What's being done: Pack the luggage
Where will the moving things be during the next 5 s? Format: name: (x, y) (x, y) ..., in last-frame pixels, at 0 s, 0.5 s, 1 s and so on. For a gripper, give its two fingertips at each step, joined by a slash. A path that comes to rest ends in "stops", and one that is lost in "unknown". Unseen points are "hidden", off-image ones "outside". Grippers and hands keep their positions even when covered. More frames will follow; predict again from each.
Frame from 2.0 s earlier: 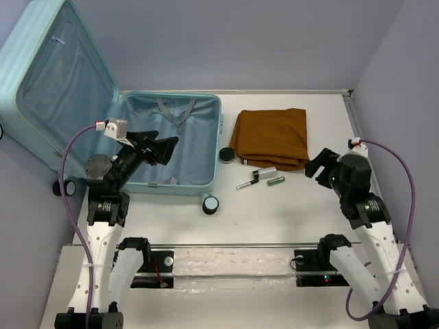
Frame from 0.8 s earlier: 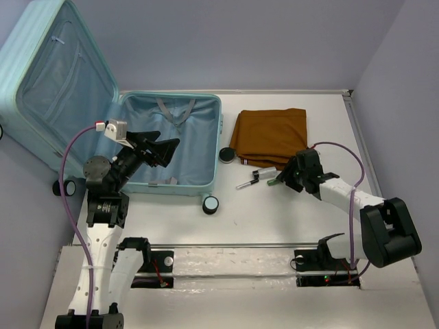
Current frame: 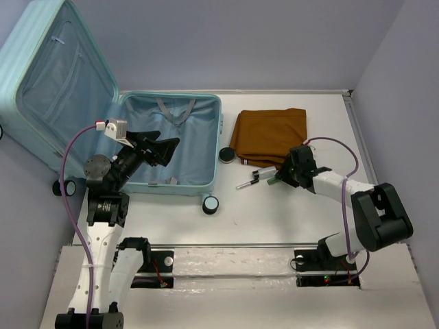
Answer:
small green tube: (276, 180) (285, 186) (213, 138) (163, 150) (163, 150) (163, 150) (163, 150) hidden hidden hidden (163, 150)
slim tube with black cap: (247, 184) (247, 184) (247, 184) (247, 184) hidden hidden hidden hidden (198, 163) (204, 158) (202, 158)
frosted bottle with dark cap: (265, 173) (265, 173) (265, 173) (265, 173) (265, 173) (265, 173) (265, 173) (265, 173) (265, 173) (257, 173) (239, 171)
robot's left gripper: (159, 131)/(178, 137) (160, 131)/(178, 136) (164, 135)/(179, 140) (220, 160)/(234, 168) (245, 180)/(261, 192) (252, 181)/(258, 186) (253, 187)/(254, 188) (219, 133)/(220, 133) (168, 140)/(190, 133) (168, 134)/(189, 131) (161, 145)/(183, 148)
robot's right gripper: (277, 175)/(284, 179) (286, 177)/(289, 179) (204, 126)/(217, 128) (262, 135)/(276, 140) (293, 149)/(305, 156) (289, 153)/(301, 158) (285, 156)/(298, 162) (258, 172)/(273, 172) (253, 171)/(270, 166) (253, 187)/(266, 183) (240, 181)/(247, 178)

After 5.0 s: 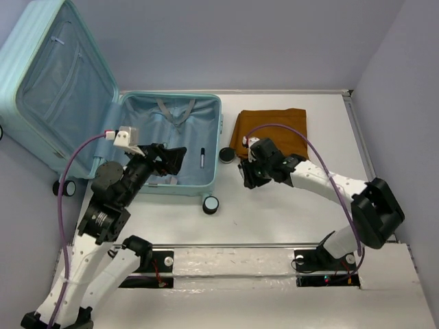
small green tube: (163, 150) (163, 150) (165, 146) (164, 147) (164, 147) (164, 147) (163, 146) (163, 145) (163, 145) (162, 142) (162, 141)
frosted bottle with dark cap: (243, 172) (185, 163) (165, 155) (165, 155) (165, 155) (165, 155) (164, 155) stops
round black jar: (227, 155) (227, 155) (227, 155) (227, 155) (226, 154) (225, 154) (224, 154) (220, 146) (212, 131) hidden hidden
robot's left gripper: (163, 144)/(185, 147) (147, 152)/(171, 153) (146, 152)/(170, 153) (146, 151)/(170, 153) (146, 151)/(170, 152) (145, 151)/(169, 152) (145, 151)/(169, 152) (145, 151)/(169, 152) (144, 151)/(168, 151) (148, 150)/(172, 152) (181, 152)/(201, 156)
robot's right gripper: (244, 184)/(251, 181) (188, 151)/(206, 142) (233, 145)/(244, 141) (223, 158)/(238, 152) (221, 157)/(236, 151) (221, 157)/(235, 147) (217, 155)/(229, 145) (223, 160)/(234, 153) (210, 131)/(222, 124) (240, 125)/(259, 124) (311, 144)/(324, 153)

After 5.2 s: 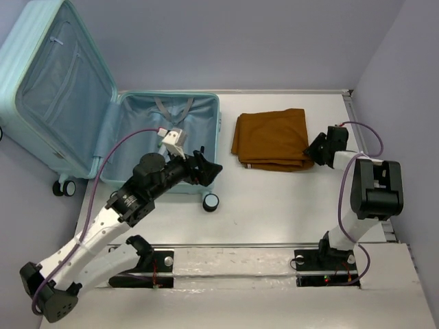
folded brown garment: (272, 141) (285, 157) (287, 160) (285, 160) (285, 161) (283, 162) (284, 162) (284, 162) (281, 157) (249, 130) (199, 110)
robot's left gripper: (202, 159)/(221, 165) (238, 151)/(260, 155) (255, 136)/(275, 141) (252, 141)/(271, 144) (251, 143)/(269, 146) (243, 134)/(262, 135) (249, 143)/(266, 144) (261, 144)/(271, 145) (262, 147)/(266, 147) (258, 118)/(261, 118) (152, 93)/(171, 85)
robot's right gripper: (304, 152)/(309, 156) (316, 172)/(318, 176) (322, 164)/(333, 182) (314, 155)/(324, 171) (307, 154)/(316, 169) (307, 155)/(316, 169) (306, 155)/(315, 170) (294, 157)/(299, 166) (291, 158)/(291, 160) (278, 118)/(278, 119) (195, 94)/(198, 98)

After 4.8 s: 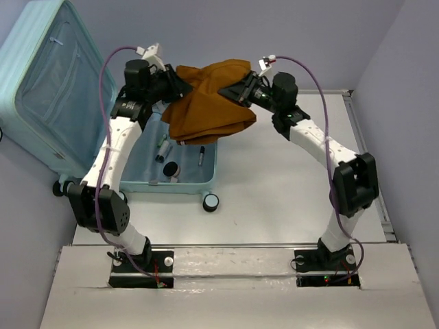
light blue suitcase: (107, 110) (107, 110) (107, 110) (107, 110) (107, 110) (112, 110) (143, 125) (179, 137) (203, 141) stops
folded brown garment: (209, 103) (180, 124) (163, 136) (163, 136) (163, 136) (164, 135) hidden hidden hidden hidden hidden
robot's left gripper: (189, 88)/(192, 87) (93, 102)/(121, 88) (61, 180)/(85, 156) (39, 177)/(55, 154) (45, 150)/(51, 143) (67, 138)/(68, 137) (148, 145)/(173, 147) (170, 111)/(201, 115) (124, 91)/(144, 78) (140, 52)/(153, 42) (162, 86)/(171, 80)
robot's right gripper: (219, 91)/(220, 92) (172, 131)/(186, 137) (178, 99)/(195, 98) (202, 143)/(219, 138) (204, 152)/(219, 147) (213, 149)/(214, 149) (215, 148)/(217, 147) (238, 146)/(240, 147) (273, 125)/(291, 129) (224, 175)/(224, 175) (229, 188)/(229, 188)

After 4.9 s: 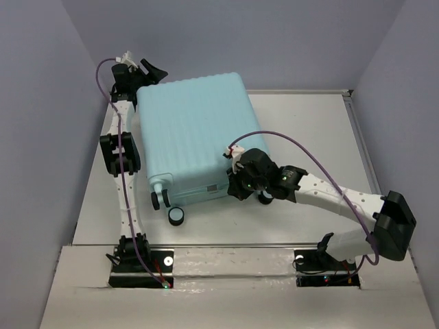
light blue suitcase: (203, 141) (205, 138) (243, 144) (258, 145) (260, 144) (254, 144) (242, 143) (232, 143) (236, 144) (247, 145) (247, 145)
robot's left gripper: (158, 81)/(167, 73) (145, 112)/(155, 104) (176, 160)/(190, 158) (175, 162)/(193, 160) (172, 94)/(189, 85) (196, 121)/(209, 113) (167, 148)/(179, 137) (148, 98)/(164, 85) (165, 146)/(177, 132) (179, 170)/(192, 159) (159, 70)/(175, 58)
robot's right gripper: (228, 192)/(228, 192) (248, 166)/(248, 166) (224, 90)/(239, 89) (229, 106)/(232, 105) (336, 142)/(336, 142) (315, 155)/(315, 155) (286, 133)/(290, 135) (288, 136)/(300, 140) (280, 128)/(295, 133) (286, 122)/(301, 125) (280, 123)/(295, 123)

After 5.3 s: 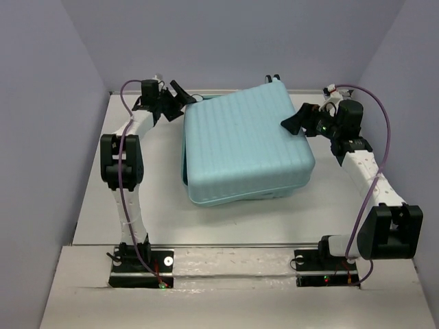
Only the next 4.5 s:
robot's left gripper: (183, 111)/(195, 99) (186, 112)/(197, 101) (180, 104)/(197, 95) (177, 132)/(196, 124) (187, 126)/(189, 125) (191, 103)/(194, 101) (172, 178)/(185, 168) (177, 188)/(179, 176) (156, 176)/(166, 163) (160, 147)/(176, 136)
robot's right gripper: (280, 122)/(296, 123) (280, 122)/(295, 123) (279, 122)/(293, 122) (279, 122)/(293, 122) (279, 121)/(293, 122) (278, 121)/(292, 123) (267, 132)/(282, 126) (262, 135)/(277, 132) (255, 150)/(267, 135) (185, 256)/(193, 227)

